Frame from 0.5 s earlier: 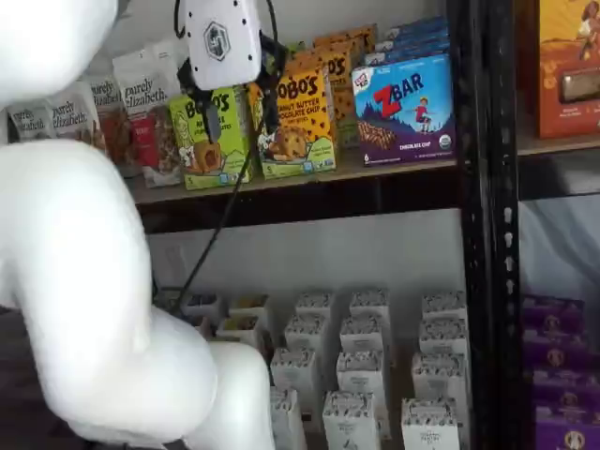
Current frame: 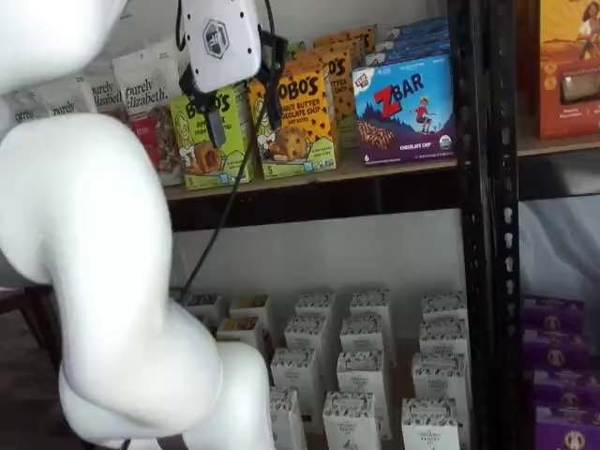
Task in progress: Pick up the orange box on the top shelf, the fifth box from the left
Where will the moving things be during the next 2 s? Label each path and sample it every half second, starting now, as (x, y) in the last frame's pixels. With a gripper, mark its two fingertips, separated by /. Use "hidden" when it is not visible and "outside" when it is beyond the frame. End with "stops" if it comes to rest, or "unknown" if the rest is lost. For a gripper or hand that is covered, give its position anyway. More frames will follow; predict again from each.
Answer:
gripper: (224, 141)/(277, 125) (233, 133)/(283, 118) (244, 116)/(293, 104) (257, 113)/(303, 91) (256, 97)/(303, 84)

